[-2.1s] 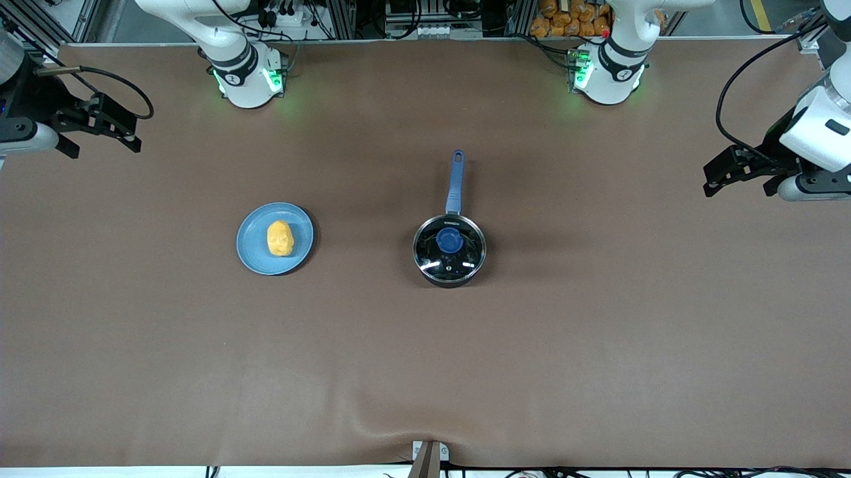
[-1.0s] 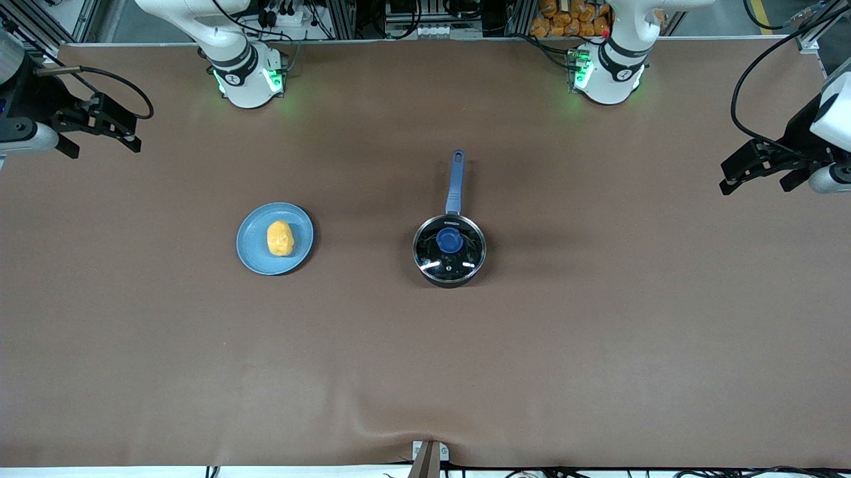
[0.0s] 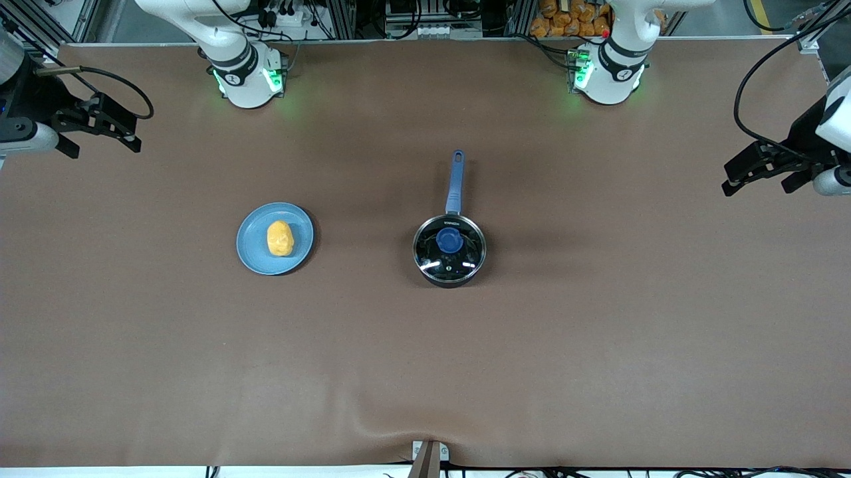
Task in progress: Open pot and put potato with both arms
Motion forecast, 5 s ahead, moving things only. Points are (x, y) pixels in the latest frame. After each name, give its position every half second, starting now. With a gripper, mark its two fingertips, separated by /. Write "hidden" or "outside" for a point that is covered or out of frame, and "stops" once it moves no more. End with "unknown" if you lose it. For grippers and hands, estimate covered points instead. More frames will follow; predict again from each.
robot's left gripper: (727, 193)/(782, 189) (723, 192)/(778, 189) (662, 202)/(714, 200) (569, 211)/(617, 205) (482, 230)/(525, 222) (442, 243)/(480, 235) (432, 249)/(469, 241) (431, 251)/(468, 242) (433, 252)/(467, 243) (431, 250)/(465, 242) (436, 249)/(458, 243)

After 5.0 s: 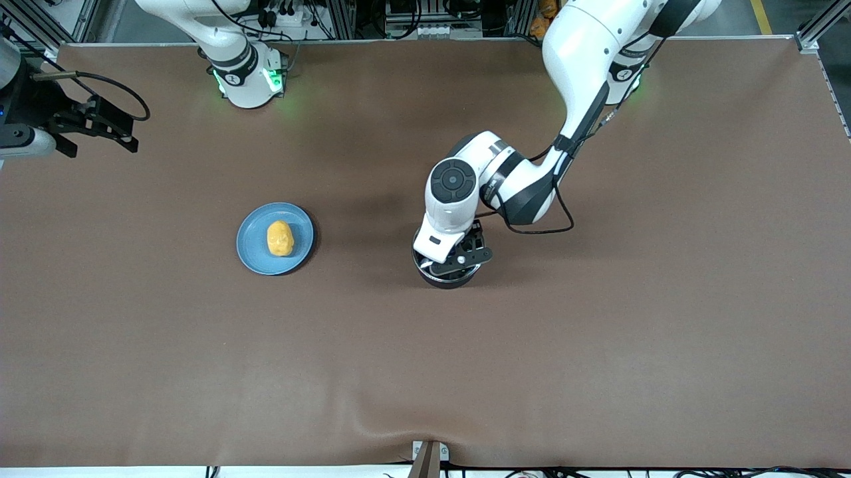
glass lid with blue knob: (449, 248) (461, 253) (527, 249) (614, 230) (637, 248) (616, 274) (604, 283) (602, 280) stops
yellow potato: (281, 239) (281, 239) (281, 239) (281, 239) (281, 239) (281, 239) (281, 239) (281, 239) (281, 239) (282, 240) (318, 250)
robot's left gripper: (436, 249)/(458, 243) (444, 253)/(467, 246) (522, 252)/(547, 243) (610, 229)/(637, 223) (634, 248)/(659, 244) (605, 278)/(627, 275) (597, 285)/(618, 282) (595, 283)/(613, 281) (592, 284)/(615, 281) (592, 287)/(618, 284) (626, 273)/(660, 268)
robot's right gripper: (79, 153)/(135, 148) (80, 153)/(136, 149) (89, 164)/(143, 159) (122, 195)/(171, 190) (163, 238)/(206, 231) (208, 252)/(247, 243) (242, 248)/(276, 240) (255, 243)/(288, 235) (261, 242)/(289, 236) (267, 242)/(287, 237) (284, 252)/(308, 248)

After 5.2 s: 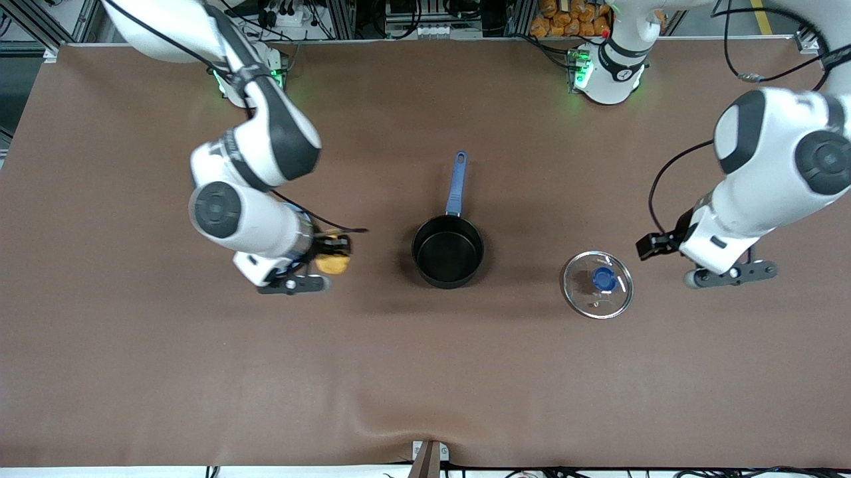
yellow potato: (332, 255) (411, 256) (442, 249) (450, 248) stops
robot's left gripper: (643, 257)/(679, 252) (677, 221)/(723, 217) (695, 204)/(750, 200) (708, 200)/(762, 195) (707, 199)/(762, 194) (707, 197)/(762, 192) (704, 183)/(759, 179) (709, 184)/(764, 179) (706, 184)/(761, 179) stops
robot's right gripper: (320, 254)/(345, 253) (400, 257)/(425, 256) (432, 249)/(456, 247) (436, 247)/(458, 246) (439, 245)/(461, 243) (440, 249)/(461, 247) (434, 251)/(468, 248) (431, 246)/(468, 243) (380, 252)/(423, 252) (265, 241)/(313, 248) (157, 212)/(209, 222)

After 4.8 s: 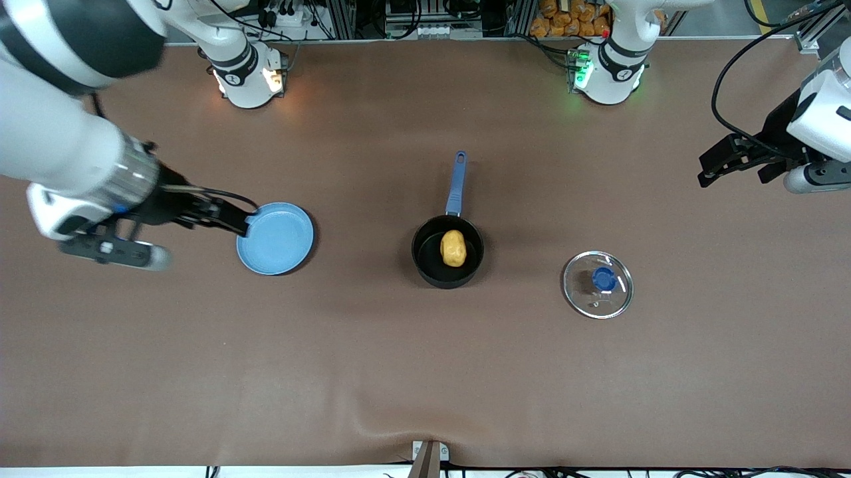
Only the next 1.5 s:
robot's right gripper: (194, 223)/(244, 231) (103, 198)/(159, 204) (61, 180)/(123, 178) (64, 157)/(122, 152)

